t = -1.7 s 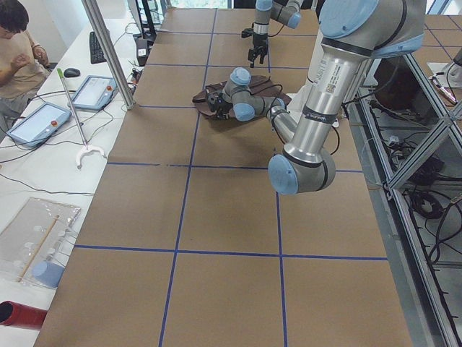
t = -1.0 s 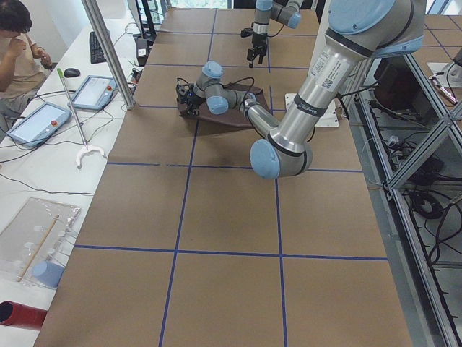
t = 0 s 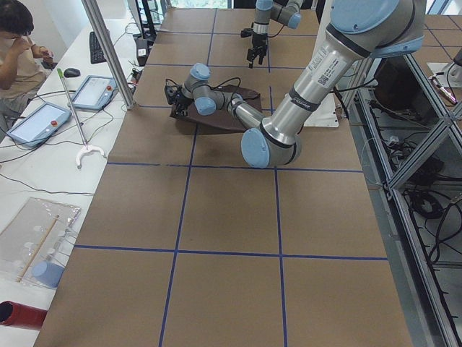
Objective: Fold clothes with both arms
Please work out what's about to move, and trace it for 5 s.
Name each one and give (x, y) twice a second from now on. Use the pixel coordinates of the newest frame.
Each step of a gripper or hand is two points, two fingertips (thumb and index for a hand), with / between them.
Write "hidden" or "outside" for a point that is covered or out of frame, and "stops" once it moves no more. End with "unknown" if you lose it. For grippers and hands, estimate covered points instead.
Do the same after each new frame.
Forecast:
hand on the left: (27, 43)/(26, 39) (27, 52)/(29, 52) (28, 62)/(32, 66) outside outside outside outside outside outside outside outside
robot's left gripper: (176, 115)/(175, 114) (168, 119)/(168, 117) (183, 121)/(180, 109) (192, 121)/(189, 109) (193, 122)/(190, 109) (194, 121)/(190, 108) (194, 121)/(190, 108) (194, 120)/(190, 107) stops
robot's right gripper: (251, 69)/(260, 66) (250, 71)/(259, 68) (244, 79)/(252, 77) (245, 92)/(251, 86) (248, 97)/(252, 87) (251, 100)/(254, 89) (253, 99)/(255, 88) (252, 87)/(252, 75) (252, 87)/(253, 75) (248, 97)/(249, 85) (238, 93)/(238, 81)

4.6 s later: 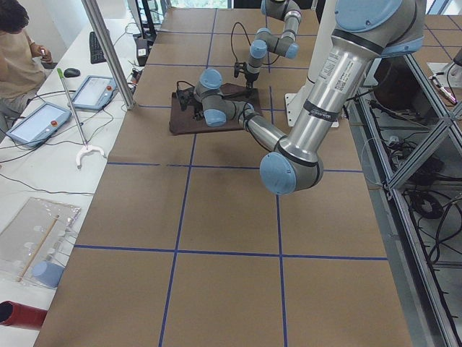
hand on the left: outside outside (35, 56)/(41, 60) (34, 55)/(40, 58) (33, 54)/(38, 56) (32, 53)/(38, 55) (32, 53)/(38, 55) (32, 53)/(37, 55) (30, 53)/(35, 55) stops
robot's left gripper: (194, 118)/(191, 105) (195, 116)/(191, 103) (196, 115)/(192, 102) (196, 113)/(192, 100) (197, 113)/(192, 100) (197, 113)/(192, 100) (197, 113)/(193, 100) (197, 112)/(193, 99) (197, 112)/(193, 99) (197, 112)/(193, 99) (202, 109)/(197, 97)
robot's right gripper: (247, 97)/(248, 86) (236, 91)/(237, 79) (235, 84)/(235, 72) (233, 79)/(235, 68) (235, 85)/(240, 78) (240, 88)/(245, 83) (241, 87)/(246, 83) (242, 87)/(246, 84) (244, 86)/(245, 85) (245, 86)/(245, 86) (251, 83)/(251, 83)

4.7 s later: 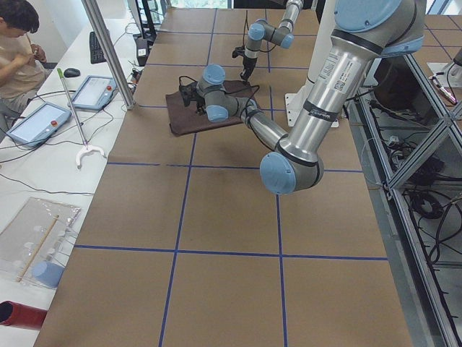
dark brown shirt: (212, 108) (222, 105) (232, 102) (233, 101) (233, 101) (233, 101) (233, 101) (232, 100) (232, 100) (225, 100) (220, 101)
robot's left gripper: (197, 112)/(193, 99) (210, 109)/(205, 96) (245, 116)/(238, 104) (274, 120)/(267, 110) (278, 122)/(270, 113) (279, 125)/(272, 116) (277, 123)/(273, 118) (277, 112)/(276, 112) (271, 97)/(271, 97) (240, 97)/(240, 97) (217, 102)/(216, 101)
robot's right gripper: (245, 85)/(245, 84) (259, 83)/(259, 83) (271, 82)/(272, 82) (273, 82)/(273, 81) (273, 82)/(273, 82) (273, 82)/(273, 82) (273, 82)/(273, 82) (273, 81)/(273, 81) (267, 73)/(267, 73) (240, 73)/(240, 73) (222, 74)/(222, 74)

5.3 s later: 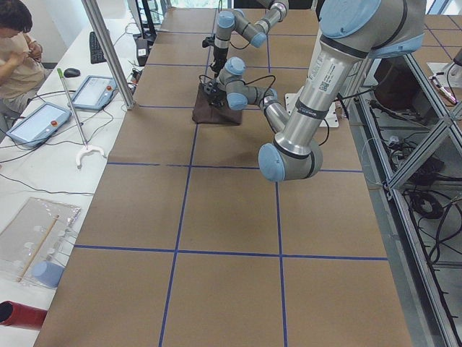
robot's left gripper: (210, 104)/(210, 103) (194, 115)/(194, 114) (194, 112)/(189, 101) (211, 112)/(209, 109) (212, 111)/(212, 111) (186, 112)/(186, 112) (171, 110)/(171, 110) (186, 115)/(186, 115) (175, 142)/(175, 142) (172, 178)/(175, 173) (172, 198)/(180, 186)
robot's right gripper: (217, 77)/(217, 77) (205, 78)/(208, 76) (200, 75)/(209, 70) (204, 73)/(213, 68) (208, 74)/(216, 69) (210, 73)/(219, 69) (213, 73)/(222, 68) (209, 62)/(215, 57) (209, 41)/(211, 35) (211, 33)/(212, 27) (212, 29)/(212, 23)

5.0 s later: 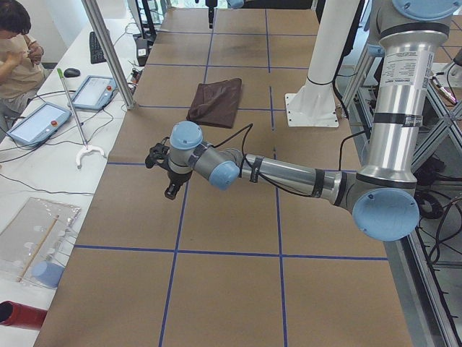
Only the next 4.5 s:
robot's left gripper: (172, 198)/(180, 186) (171, 212)/(182, 195) (180, 223)/(191, 203) (187, 224)/(197, 203) (190, 225)/(200, 204) (190, 226)/(200, 204) (191, 229)/(201, 207) (196, 234)/(204, 212) (198, 235)/(204, 211) (193, 233)/(198, 208)

